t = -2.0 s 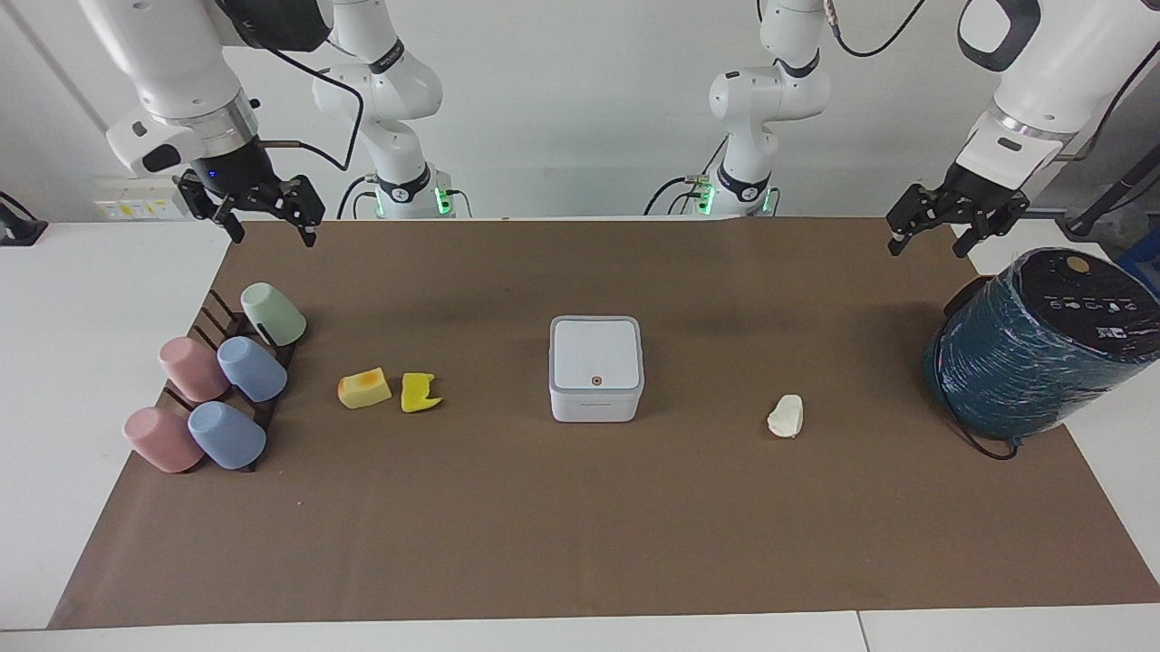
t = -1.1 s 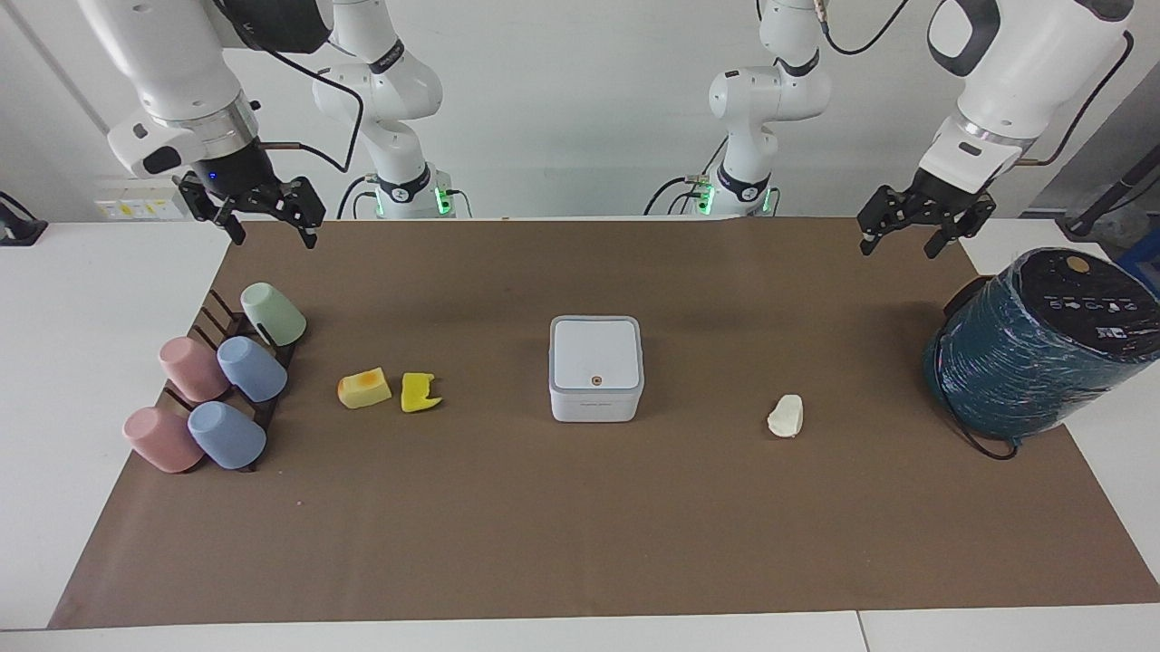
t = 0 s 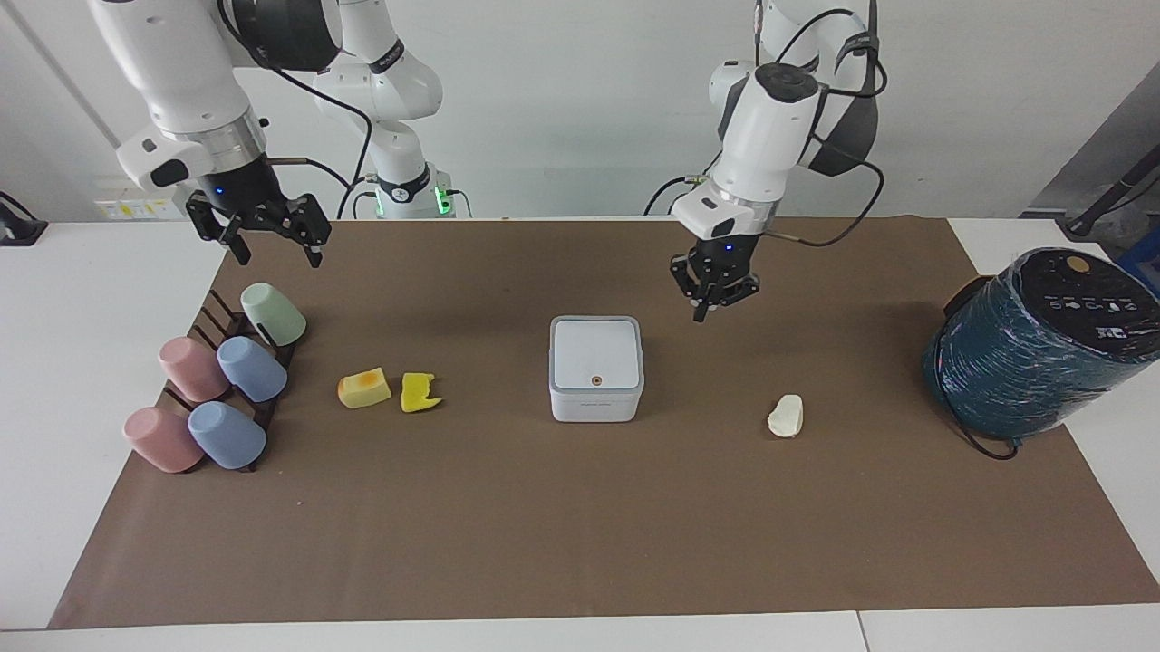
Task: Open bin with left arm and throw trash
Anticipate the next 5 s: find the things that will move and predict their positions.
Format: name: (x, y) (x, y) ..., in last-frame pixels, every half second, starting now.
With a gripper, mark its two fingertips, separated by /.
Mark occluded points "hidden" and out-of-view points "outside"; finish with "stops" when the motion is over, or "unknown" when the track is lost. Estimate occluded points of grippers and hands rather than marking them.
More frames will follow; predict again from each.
pale yellow and orange chunk: (364, 388) (364, 388) (364, 388) (364, 388) (357, 391) (357, 387) (359, 377) (447, 364) (544, 362) (588, 363) (618, 369)
robot's left gripper: (700, 318)/(700, 318) (634, 353)/(635, 353) (603, 382)/(604, 382) (602, 376)/(602, 376) (621, 319)/(637, 322) (639, 295)/(693, 301) (712, 303)/(767, 304) (807, 339)/(864, 340) (820, 397)/(875, 397) (784, 424)/(835, 425) (792, 437)/(806, 437)
robot's right gripper: (247, 259)/(314, 262) (308, 335)/(368, 334) (370, 379)/(424, 376) (348, 393)/(400, 390) (343, 399)/(381, 397) (356, 396)/(360, 396) (358, 382)/(361, 382) (451, 365)/(454, 366) (560, 368)/(563, 368) (581, 364)/(588, 365) (563, 354)/(607, 359)

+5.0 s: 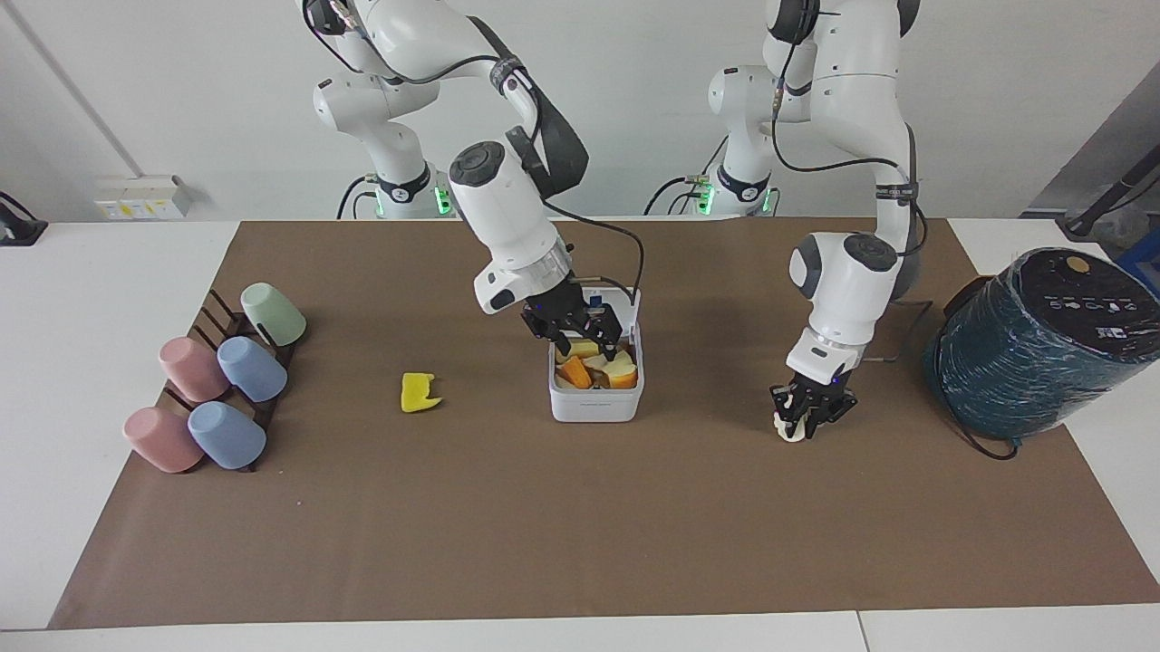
bright yellow scrap: (419, 391) (419, 391) (418, 392) (417, 394) (417, 391) (448, 370) (545, 348) (582, 346) (590, 356) stops
cream white scrap: (790, 420) (776, 413) (705, 390) (611, 363) (573, 364) stops
robot's left gripper: (791, 437)/(807, 437) (782, 428)/(786, 428) (703, 403)/(706, 403) (608, 370)/(621, 372) (608, 352)/(662, 359) (698, 355)/(754, 357) (804, 331)/(863, 332) (899, 301)/(964, 301) (943, 273)/(1009, 272) (932, 270)/(997, 269) (923, 265)/(986, 264)
robot's right gripper: (567, 354)/(609, 359) (426, 389)/(480, 393) (375, 403)/(427, 393) (386, 400)/(434, 388) (413, 403)/(422, 401) (423, 371)/(425, 370) (544, 352)/(546, 352) (581, 346)/(587, 346) (563, 343)/(605, 344) (423, 353)/(481, 357) (306, 284)/(370, 291)

